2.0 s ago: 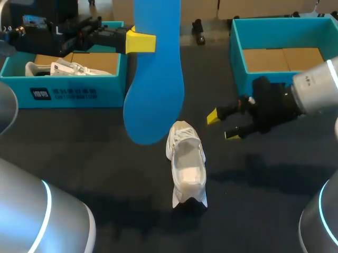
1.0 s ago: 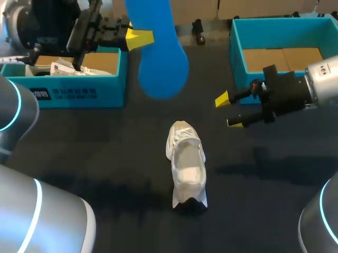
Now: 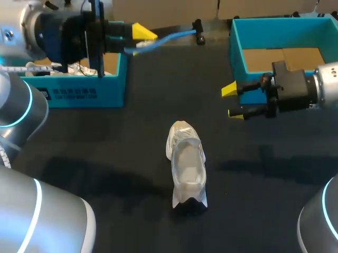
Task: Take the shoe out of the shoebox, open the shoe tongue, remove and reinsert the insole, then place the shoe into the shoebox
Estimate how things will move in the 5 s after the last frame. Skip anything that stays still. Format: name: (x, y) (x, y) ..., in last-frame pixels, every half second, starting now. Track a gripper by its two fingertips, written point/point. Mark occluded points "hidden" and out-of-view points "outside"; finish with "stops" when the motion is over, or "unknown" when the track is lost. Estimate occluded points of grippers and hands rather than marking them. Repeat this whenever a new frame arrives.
black and blue insole: (161, 41) (167, 56) (173, 72) (170, 87) (166, 94) (167, 100) (168, 106) (169, 110) stops
robot's left gripper: (155, 42)/(155, 44) (157, 68)/(157, 69) (168, 82)/(167, 83) (168, 97)/(168, 98) (166, 105)/(165, 106) (166, 113)/(166, 113) (170, 120)/(169, 121) stops
robot's right gripper: (222, 94)/(228, 113) (226, 92)/(231, 111) (226, 92)/(231, 111) (227, 92)/(231, 111) (226, 92)/(231, 111) (216, 88)/(221, 106) (207, 86)/(213, 104) (195, 91)/(202, 110) (191, 91)/(198, 112) (174, 93)/(182, 108) (170, 102)/(175, 112)

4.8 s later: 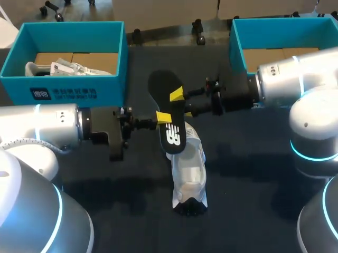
black and blue insole: (169, 110) (169, 109) (169, 109) (169, 106) (169, 108) (174, 114) stops
robot's left gripper: (170, 119)/(170, 120) (170, 119)/(170, 120) (170, 119)/(170, 120) (170, 119)/(170, 120) (169, 112)/(166, 119) (151, 97)/(141, 115) (144, 85)/(127, 100) (152, 72)/(129, 84) (161, 65)/(133, 75) (168, 55)/(135, 59) (178, 53)/(144, 51)
robot's right gripper: (170, 100)/(177, 111) (170, 104)/(174, 111) (171, 104)/(173, 109) (171, 105)/(171, 106) (171, 108)/(171, 108) (177, 114)/(177, 114) stops

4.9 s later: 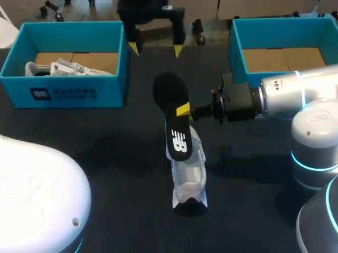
robot's left gripper: (176, 54)/(141, 52) (190, 47)/(155, 47) (187, 31)/(152, 42) (172, 26)/(143, 49) (153, 30)/(136, 62) (140, 35)/(137, 68) (135, 51)/(139, 81) (122, 75)/(124, 102) (139, 93)/(140, 115) (152, 93)/(155, 114) (165, 95)/(167, 111)

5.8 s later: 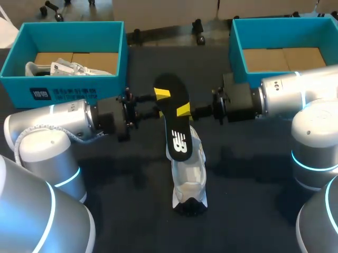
black and blue insole: (174, 114) (174, 114) (175, 115) (176, 116) (160, 136) (144, 155) (138, 178) (146, 195) (152, 201) (159, 200) (164, 200)
robot's left gripper: (170, 94)/(171, 105) (172, 96)/(173, 104) (174, 102)/(174, 103) (176, 102)/(176, 104) (165, 112)/(165, 114) (147, 137)/(147, 138) (143, 162)/(143, 163) (151, 174)/(150, 176) (159, 182)/(158, 184) (162, 183)/(161, 186) (166, 187)/(166, 190)
robot's right gripper: (177, 114)/(177, 115) (177, 114)/(177, 115) (177, 114)/(177, 115) (176, 114)/(178, 118) (188, 120)/(197, 125) (204, 123)/(214, 127) (210, 134)/(221, 126) (214, 141)/(224, 127) (217, 153)/(226, 132) (213, 171)/(222, 146) (217, 176)/(223, 151)

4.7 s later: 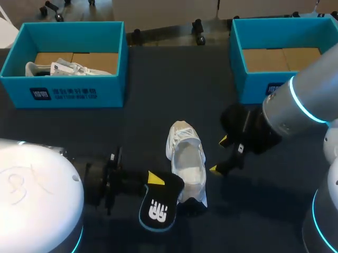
black and blue insole: (162, 199) (165, 200) (170, 198) (177, 196) (181, 193) (185, 189) (188, 185) (189, 181) (187, 179) (185, 179) (185, 180)
robot's left gripper: (164, 184)/(164, 187) (167, 188)/(167, 191) (171, 187)/(171, 190) (179, 187)/(178, 189) (180, 185)/(180, 187) (185, 182)/(185, 185) (188, 178)/(187, 181) (189, 176)/(189, 179) stops
robot's right gripper: (213, 171)/(222, 147) (219, 179)/(223, 153) (214, 179)/(218, 154) (212, 184)/(216, 160) stops

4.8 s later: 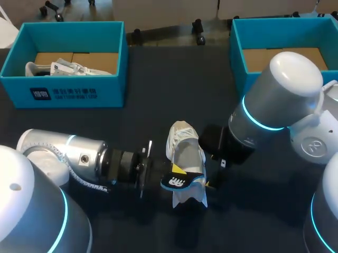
black and blue insole: (184, 180) (186, 181) (186, 180) (187, 179) (188, 177) (190, 174) (192, 172) stops
robot's left gripper: (186, 175)/(186, 177) (188, 175)/(188, 177) (187, 176)/(187, 178) (188, 173)/(188, 175) (189, 171)/(189, 173) (190, 169)/(190, 171) (191, 167)/(191, 169) (192, 164)/(191, 171) (195, 164)/(194, 171) (198, 170)/(197, 173) (196, 171)/(195, 173)

